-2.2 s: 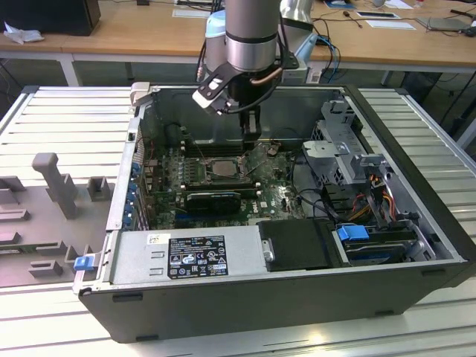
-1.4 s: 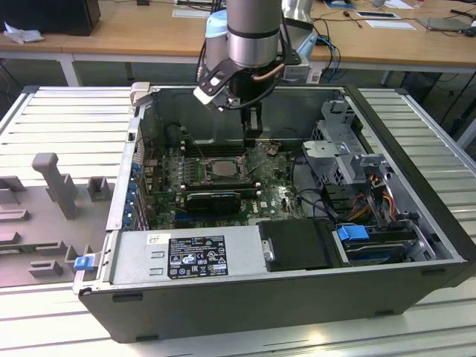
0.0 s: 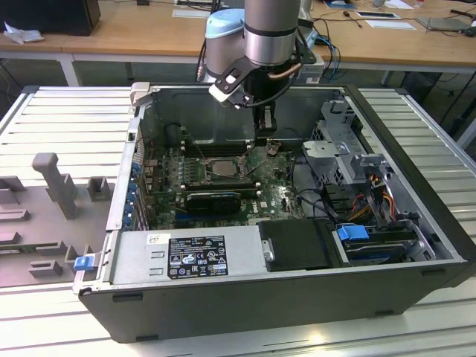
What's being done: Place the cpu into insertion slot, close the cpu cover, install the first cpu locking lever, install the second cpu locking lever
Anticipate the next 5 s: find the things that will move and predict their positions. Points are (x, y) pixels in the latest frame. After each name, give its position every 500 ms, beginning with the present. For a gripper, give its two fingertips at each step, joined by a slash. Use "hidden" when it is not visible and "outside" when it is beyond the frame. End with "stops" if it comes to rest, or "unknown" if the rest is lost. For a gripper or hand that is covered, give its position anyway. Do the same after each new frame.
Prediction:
gripper: (259, 146)/(259, 146) (263, 146)/(263, 146) (265, 146)/(265, 146) (268, 146)/(267, 146) (268, 147)/(268, 147) (267, 148)/(267, 148) (271, 148)/(271, 148) (274, 152)/(274, 152) (272, 154)/(272, 154) stops

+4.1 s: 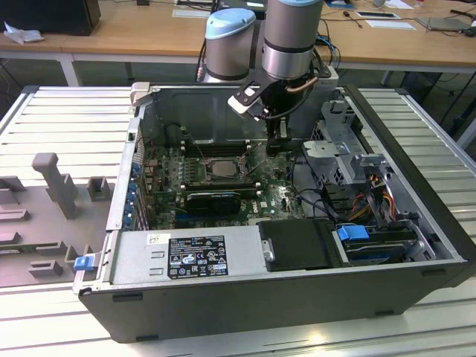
gripper: (272, 154)/(272, 154) (270, 154)/(270, 154) (270, 154)/(269, 154) (269, 154)/(269, 154) (268, 154)/(268, 154) (267, 154)/(267, 154) (267, 154)/(267, 154) (266, 154)/(266, 154) (266, 154)/(266, 154) (263, 154)/(262, 154) (261, 154)/(261, 154)

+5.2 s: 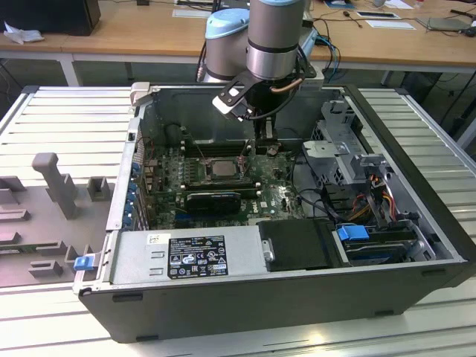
metal CPU socket cover: (245, 155) (245, 154) (244, 154) (244, 154) (243, 154) (243, 154) (242, 154) (242, 154) (238, 157) (234, 161) (230, 164)

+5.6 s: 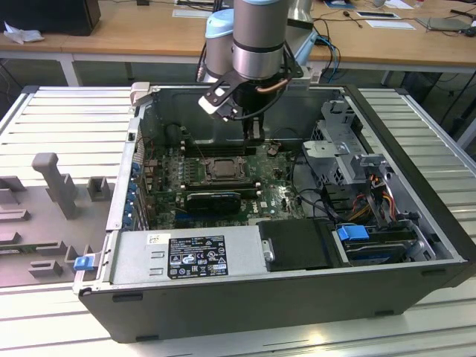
gripper: (250, 155)/(250, 154) (249, 155)/(249, 154) (248, 155)/(248, 154) (247, 155)/(247, 154) (246, 155)/(246, 155) (244, 155)/(244, 155) (241, 155)/(241, 155) (236, 155)/(236, 155) (232, 155)/(232, 155) (227, 155)/(227, 155) (227, 153)/(227, 153)

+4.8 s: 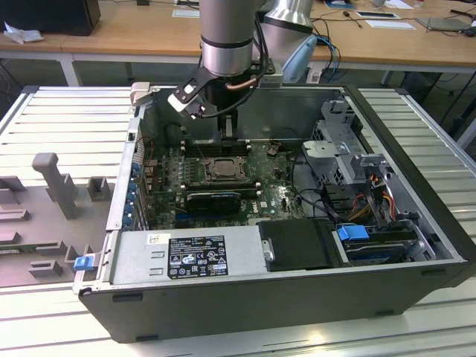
gripper: (227, 155)/(227, 154) (227, 152)/(227, 152) (227, 150)/(227, 150) (228, 145)/(228, 144) stops

